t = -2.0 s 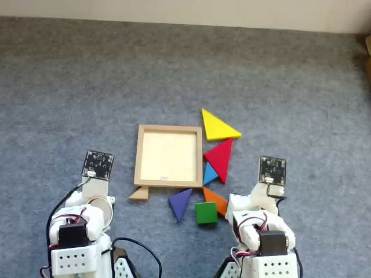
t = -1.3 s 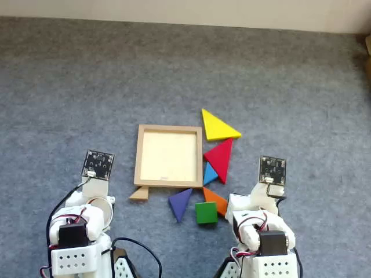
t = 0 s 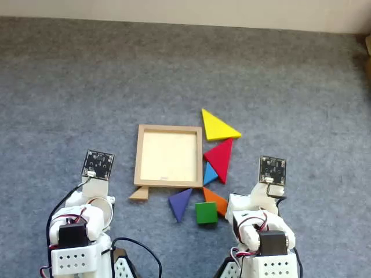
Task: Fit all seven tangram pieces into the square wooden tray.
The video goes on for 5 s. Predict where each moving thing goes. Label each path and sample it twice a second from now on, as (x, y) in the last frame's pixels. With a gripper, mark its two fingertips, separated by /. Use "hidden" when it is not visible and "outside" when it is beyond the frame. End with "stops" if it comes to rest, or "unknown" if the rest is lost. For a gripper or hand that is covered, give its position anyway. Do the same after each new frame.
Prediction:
large yellow triangle: (218, 127) (218, 127) (218, 127) (218, 127) (218, 127) (218, 127) (218, 127) (219, 127) (223, 127) (233, 127) (230, 126)
right gripper: (250, 219)/(255, 220) (260, 195)/(265, 195) (270, 171)/(274, 171) (258, 161)/(262, 160) (244, 150)/(250, 149) (227, 138)/(234, 135) (212, 128)/(222, 122) (210, 127)/(228, 116) (214, 128)/(232, 118) (222, 121)/(243, 117) (215, 136)/(238, 128)

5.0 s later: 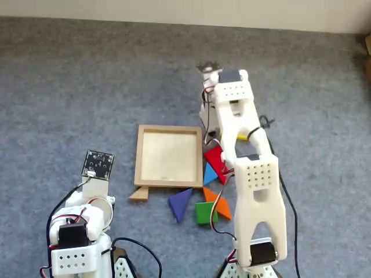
large yellow triangle: (230, 126) (230, 126) (231, 126) (234, 127) (237, 128) (237, 123) (228, 120) (206, 145) (194, 152) (189, 156) (190, 154)
right gripper: (215, 136)/(238, 128) (217, 136)/(238, 126) (219, 135)/(237, 124) (221, 134)/(239, 124) (223, 134)/(241, 124) (223, 130)/(241, 119) (213, 127)/(232, 116) (192, 153)/(210, 142) (178, 154)/(199, 151) (172, 155)/(195, 155) (172, 155)/(196, 154)

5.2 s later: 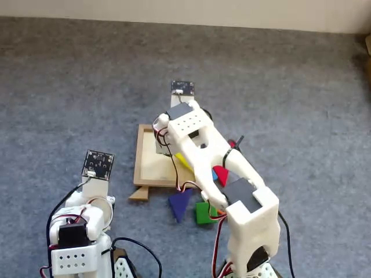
right gripper: (172, 155)/(196, 154) (174, 158)/(196, 154) (176, 157)/(198, 153) (177, 155)/(199, 152) (183, 153)/(206, 150) (193, 150)/(216, 148) (203, 148)/(227, 147) (208, 153)/(234, 152) (206, 160)/(233, 159) (204, 158)/(233, 158) (205, 156)/(234, 157)

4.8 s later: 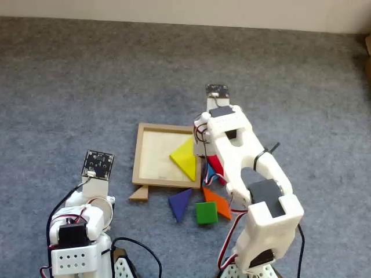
right gripper: (205, 158)/(234, 158) (205, 153)/(234, 156) (206, 153)/(234, 158) (207, 154)/(235, 160) (208, 156)/(236, 161) (210, 157)/(237, 161) (211, 155)/(240, 157) (213, 150)/(243, 149) (211, 157)/(241, 156) (209, 162)/(239, 161) (211, 162)/(238, 161)

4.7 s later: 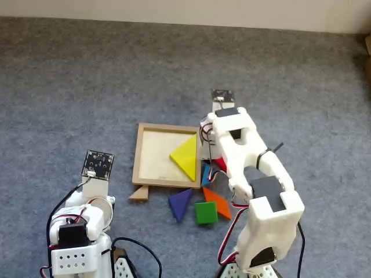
large red triangle: (230, 160) (230, 160) (229, 159) (226, 150) (223, 141) (221, 136) (221, 136) (221, 136) (221, 137) (221, 141) (229, 156)
right gripper: (209, 162)/(239, 162) (212, 161)/(238, 161) (213, 158)/(237, 158) (211, 147)/(235, 150) (210, 135)/(233, 143) (207, 129)/(231, 139) (205, 131)/(230, 140) (206, 127)/(230, 139) (211, 127)/(235, 138) (213, 130)/(239, 136) (219, 142)/(246, 141)

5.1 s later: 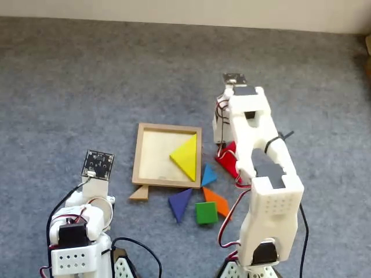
large red triangle: (231, 159) (231, 159) (231, 159) (231, 159) (230, 159) (229, 159) (229, 159) (229, 159) (219, 146) hidden hidden
right gripper: (221, 145)/(248, 142) (221, 141)/(249, 139) (215, 153)/(243, 149) (211, 160)/(239, 156) (211, 160)/(238, 157) (212, 159)/(236, 156) (212, 159)/(235, 156) (213, 160)/(235, 155) (204, 151)/(225, 141) (189, 154)/(200, 138) (176, 157)/(179, 135)

